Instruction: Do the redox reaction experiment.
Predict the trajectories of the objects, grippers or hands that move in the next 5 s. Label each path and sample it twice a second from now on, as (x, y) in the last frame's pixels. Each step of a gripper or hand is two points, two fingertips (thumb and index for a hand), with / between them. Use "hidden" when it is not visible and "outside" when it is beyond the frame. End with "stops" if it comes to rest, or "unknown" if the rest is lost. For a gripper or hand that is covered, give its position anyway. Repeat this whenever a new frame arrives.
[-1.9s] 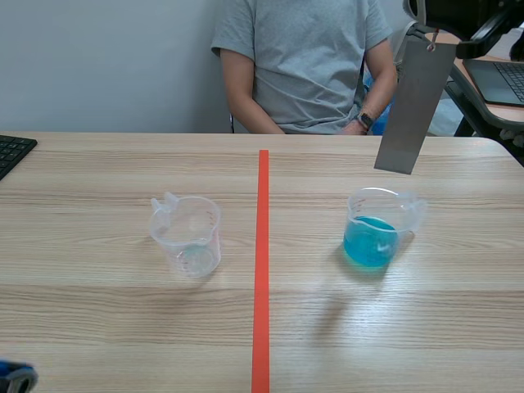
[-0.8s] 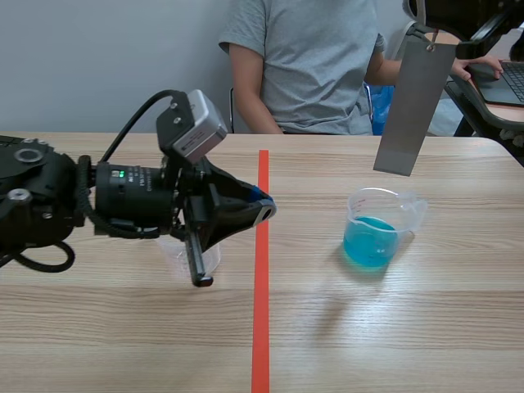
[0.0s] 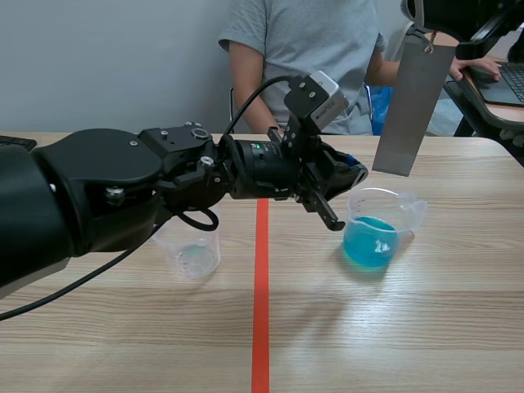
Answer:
metal strip with red clip: (414, 103) (413, 103) (413, 103) (413, 103) (413, 102) (413, 102) (413, 102) (413, 101) (413, 101) (412, 97) (353, 81)
hand on the right: (460, 79)/(498, 79) (460, 77)/(495, 79) (460, 77)/(496, 79) (461, 72)/(488, 78) (461, 68)/(481, 77) (463, 66)/(476, 77) (468, 68)/(480, 76) (473, 72)/(490, 77) (473, 72)/(492, 78) (470, 74)/(495, 78) (466, 75)/(495, 79)
robot's left gripper: (364, 158)/(364, 158) (360, 150)/(360, 150) (360, 151)/(360, 151) (360, 151)/(360, 151) (354, 151)/(354, 151) (225, 104)/(225, 104) (47, 218)/(47, 218) outside outside outside outside

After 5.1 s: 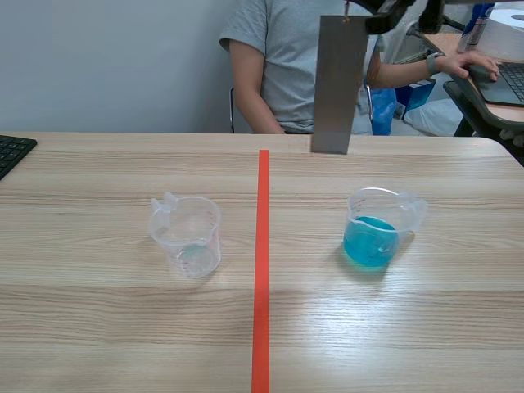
metal strip with red clip: (339, 77) (230, 88) (174, 111) (153, 120) (154, 137) (167, 160) (179, 186) (187, 201) (183, 204) (182, 207) (162, 242)
hand on the right: (466, 75)/(495, 79) outside outside outside outside (465, 75)/(494, 77) (464, 72)/(496, 66) (462, 75)/(489, 78) (465, 78)/(503, 75) (464, 74)/(487, 78) (470, 75)/(494, 77)
robot's right gripper: outside outside (111, 16)/(113, 15) (107, 23)/(108, 22) (116, 59)/(117, 58) (134, 83)/(135, 82) (145, 126)/(146, 125) (157, 143)/(158, 142) (147, 163)/(161, 139) (91, 204)/(121, 146) (41, 261)/(84, 182)

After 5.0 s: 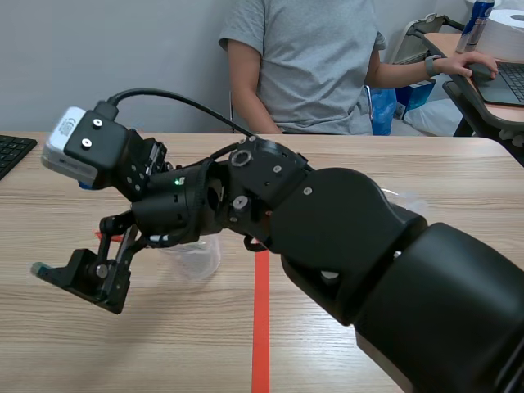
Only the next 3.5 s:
hand on the right: (470, 75)/(494, 77) (468, 75)/(494, 77) (468, 77)/(495, 77) outside outside (346, 53)/(344, 72) (357, 98)/(358, 113) (368, 142)/(372, 153)
robot's left gripper: outside outside outside/(18, 312) outside/(74, 199) (78, 140)/(144, 183) (78, 124)/(148, 161) stops
robot's right gripper: (41, 261)/(84, 182) (76, 179)/(137, 118) (241, 156)/(301, 121) (318, 222)/(381, 179) (376, 241)/(447, 190) (383, 232)/(454, 181) stops

